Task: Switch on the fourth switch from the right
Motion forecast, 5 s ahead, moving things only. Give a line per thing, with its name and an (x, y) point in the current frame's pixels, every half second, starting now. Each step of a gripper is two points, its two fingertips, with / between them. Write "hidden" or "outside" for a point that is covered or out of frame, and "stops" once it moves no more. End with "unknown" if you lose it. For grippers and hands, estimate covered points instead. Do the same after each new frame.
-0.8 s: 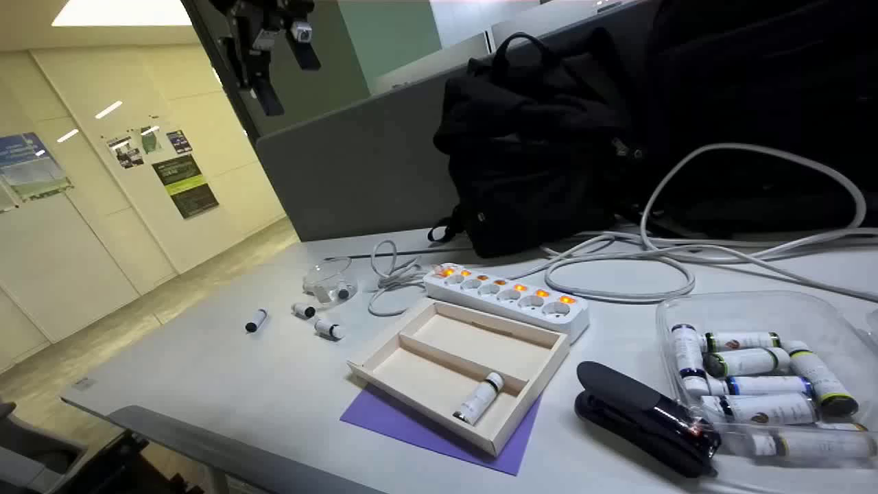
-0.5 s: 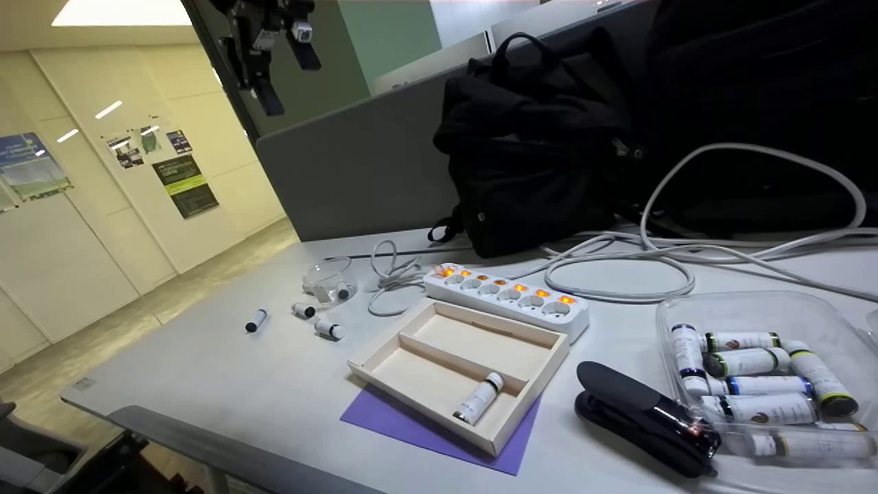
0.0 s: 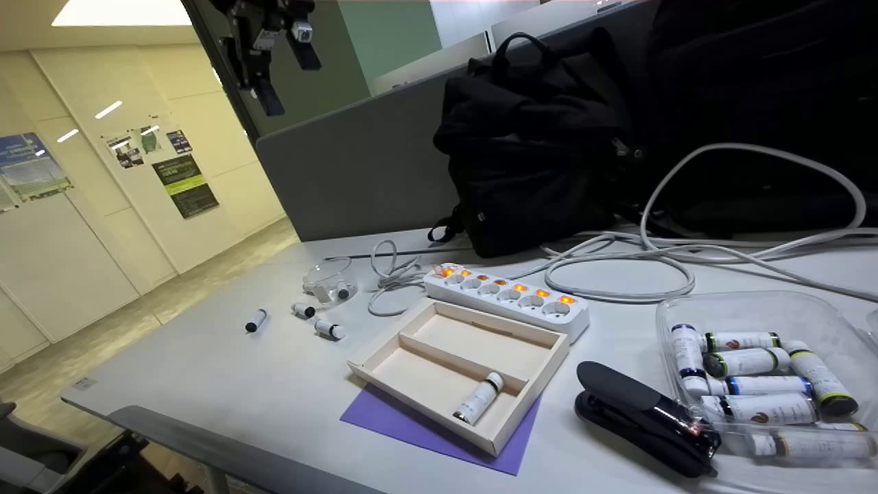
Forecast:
gripper: (313, 68)/(279, 111) (349, 74)/(312, 111) (443, 114)/(404, 137) (449, 125)/(411, 147) (460, 155)/(427, 167) (473, 224)/(461, 225) (485, 233)/(485, 233) (486, 248)/(485, 248) (502, 275)/(501, 275) (508, 277)/(508, 277) (512, 283)/(511, 283)

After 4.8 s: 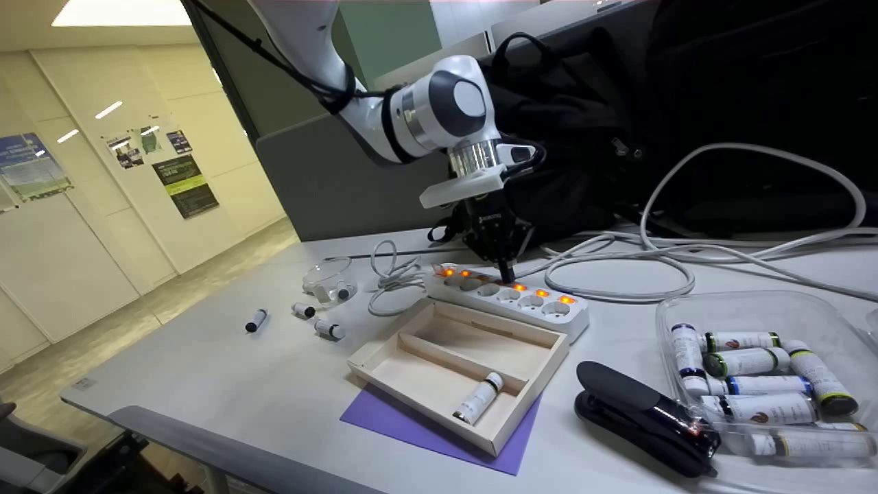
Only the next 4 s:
gripper: (511, 282)/(511, 282) (512, 283)/(511, 283) (510, 279)/(510, 279) (507, 281)/(506, 281) (507, 282)/(506, 282) (509, 287)/(508, 287) (509, 286)/(509, 286) (507, 249)/(495, 250) (511, 226)/(476, 230)

